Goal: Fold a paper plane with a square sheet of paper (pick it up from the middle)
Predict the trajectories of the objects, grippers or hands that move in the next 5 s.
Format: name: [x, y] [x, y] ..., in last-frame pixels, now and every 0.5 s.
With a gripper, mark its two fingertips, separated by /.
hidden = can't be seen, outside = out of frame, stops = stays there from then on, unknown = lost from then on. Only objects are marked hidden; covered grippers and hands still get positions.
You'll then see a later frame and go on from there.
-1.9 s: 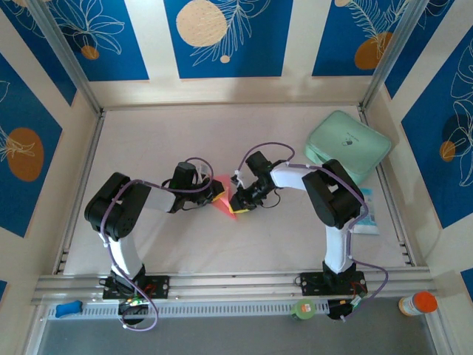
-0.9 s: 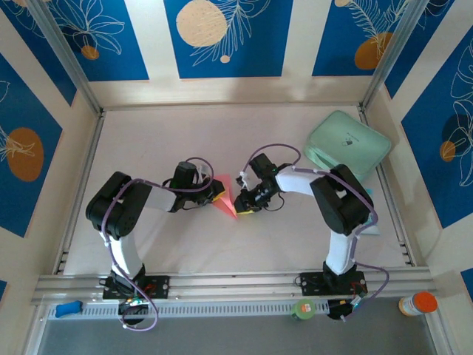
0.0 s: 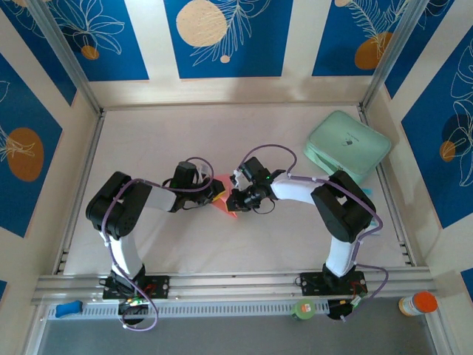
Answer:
robot's right gripper: [229, 209]/[231, 209] [230, 210]/[231, 210] [230, 212]/[232, 212] [232, 205]/[237, 205] [233, 212]/[237, 212] [232, 211]/[235, 211] [232, 213]/[233, 213] [231, 215]/[231, 215] [235, 213]/[235, 213] [240, 216]/[240, 216] [239, 216]/[240, 216]

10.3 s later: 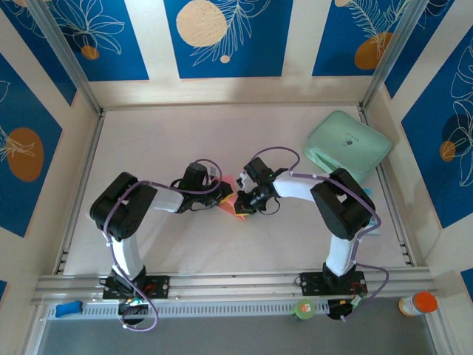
robot's right gripper: [237, 213]/[237, 213] [238, 214]/[238, 214] [238, 215]/[238, 215] [244, 222]/[244, 222] [240, 206]/[240, 206] [237, 209]/[237, 209] [239, 211]/[239, 211] stops

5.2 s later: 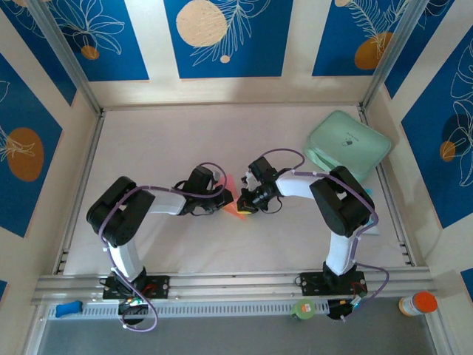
robot's left gripper: [230, 201]/[232, 200] [229, 198]/[232, 196] [221, 188]/[225, 185] [214, 180]/[219, 177] [207, 164]/[211, 161] [224, 186]/[227, 185] [223, 191]/[225, 190] [223, 191]/[225, 189] [223, 190]/[225, 188] [218, 187]/[220, 186] [217, 187]/[219, 187]
robot's right gripper: [240, 212]/[240, 212] [241, 213]/[241, 213] [241, 213]/[241, 213] [241, 213]/[241, 213] [241, 212]/[241, 212] [242, 212]/[242, 212] [243, 212]/[243, 212] [231, 199]/[231, 199] [232, 203]/[232, 203] [232, 203]/[232, 203] [227, 195]/[227, 195]

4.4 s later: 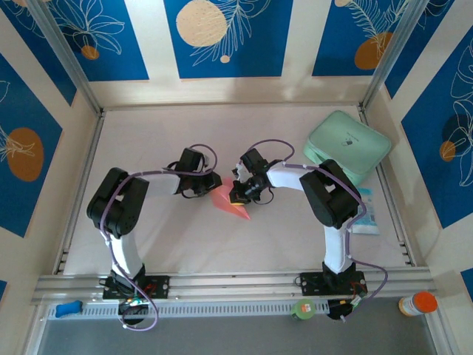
robot's left gripper: [218, 186]/[221, 184] [217, 187]/[219, 187] [217, 188]/[218, 187] [216, 188]/[217, 187] [216, 188]/[218, 187] [223, 178]/[227, 177] [232, 199]/[235, 198] [214, 188]/[217, 187] [205, 170]/[210, 168] [201, 185]/[210, 178] [199, 188]/[210, 178]
robot's right gripper: [232, 203]/[232, 203] [229, 199]/[229, 199] [225, 198]/[225, 198] [232, 204]/[232, 204] [247, 215]/[247, 215] [247, 215]/[247, 215] [247, 215]/[247, 215] [248, 217]/[248, 217] [244, 212]/[246, 212] [233, 183]/[240, 184] [232, 190]/[237, 190]

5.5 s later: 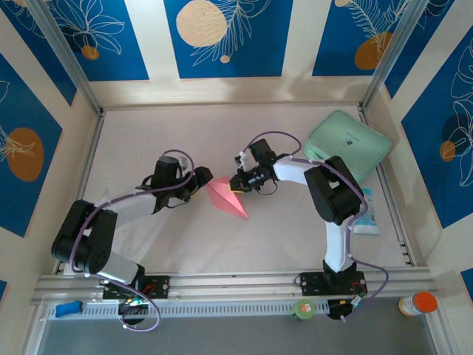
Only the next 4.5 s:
pink folded paper: [225, 196] [223, 187] [224, 179] [222, 176] [206, 172] [185, 175] [198, 175] [197, 176] [194, 179] [194, 179]
robot's left gripper: [199, 188]/[211, 176] [214, 176]/[221, 167] [224, 169]/[226, 164] [225, 166]/[225, 165] [204, 157]/[205, 157] [194, 168]/[195, 168] [204, 176]/[207, 178] [201, 173]/[215, 183] [210, 169]/[233, 176] [184, 173]/[204, 172]
robot's right gripper: [231, 189]/[231, 189] [230, 170]/[230, 170] [232, 171]/[232, 171] [237, 167]/[241, 172] [264, 167]/[274, 171] [277, 169]/[289, 173] [290, 171]/[301, 176] [289, 172]/[300, 178] [287, 173]/[298, 179] [281, 175]/[292, 181]

